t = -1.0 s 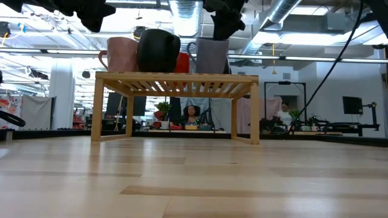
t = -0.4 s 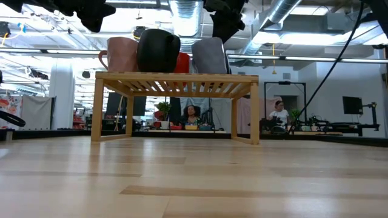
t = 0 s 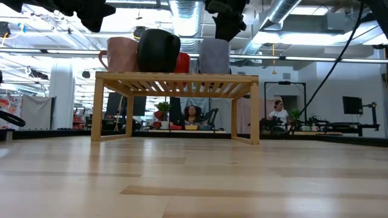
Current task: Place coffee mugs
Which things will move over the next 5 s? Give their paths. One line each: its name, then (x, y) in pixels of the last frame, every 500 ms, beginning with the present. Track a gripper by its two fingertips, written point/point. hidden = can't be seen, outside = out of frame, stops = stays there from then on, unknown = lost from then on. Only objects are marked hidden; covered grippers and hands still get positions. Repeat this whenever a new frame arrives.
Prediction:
robot's left gripper: (114, 10)/(106, 0) (115, 11)/(108, 2) (118, 4)/outside (118, 3)/outside (114, 10)/(107, 0) (95, 9)/(95, 9) (80, 22)/(80, 22) (83, 34)/(83, 34) (92, 41)/(92, 41) (92, 53)/(92, 53) (94, 55)/(94, 55)
robot's right gripper: (216, 46)/(220, 48) (222, 30)/(224, 33) (248, 4)/(247, 9) (286, 7)/(283, 13) (292, 0)/(292, 1) (292, 0)/(292, 0) (292, 1)/(292, 1) (292, 4)/(292, 4) (301, 27)/(301, 27) (310, 51)/(309, 52) (313, 56)/(312, 56)

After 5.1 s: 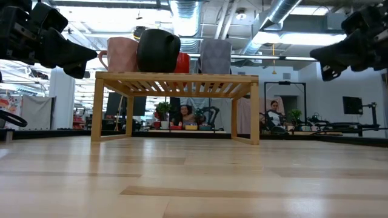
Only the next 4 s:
robot's right gripper: (312, 53)/(312, 53) (313, 59)/(311, 60) stops

